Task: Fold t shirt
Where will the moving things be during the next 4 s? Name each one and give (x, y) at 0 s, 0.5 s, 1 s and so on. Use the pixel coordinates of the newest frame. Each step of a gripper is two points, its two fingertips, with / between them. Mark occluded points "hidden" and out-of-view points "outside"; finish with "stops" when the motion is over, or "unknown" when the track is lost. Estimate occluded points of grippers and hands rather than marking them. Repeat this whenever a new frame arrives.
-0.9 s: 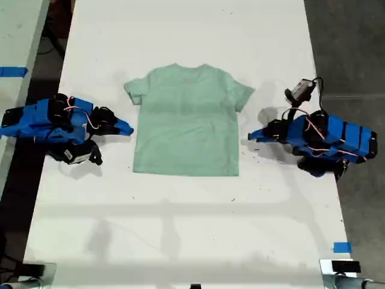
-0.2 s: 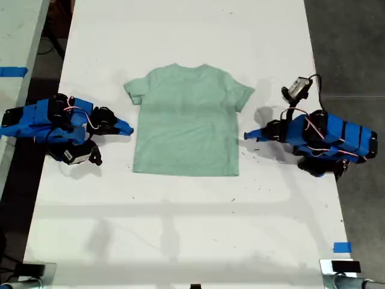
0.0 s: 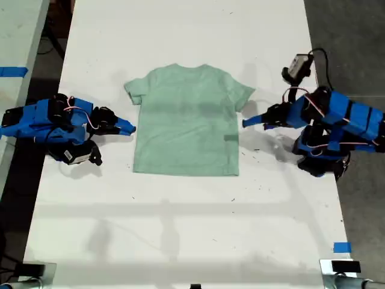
mint green t-shirt: (188, 119) (188, 119) (196, 117) (195, 117) (192, 118) stops
robot's right gripper: (264, 128)/(249, 124) (257, 96)/(236, 94) (247, 99)/(239, 98) (236, 83)/(235, 83) (202, 91)/(190, 94) (235, 86)/(221, 84) (264, 147)/(259, 145) (259, 150)/(257, 149) (259, 150)/(258, 149)

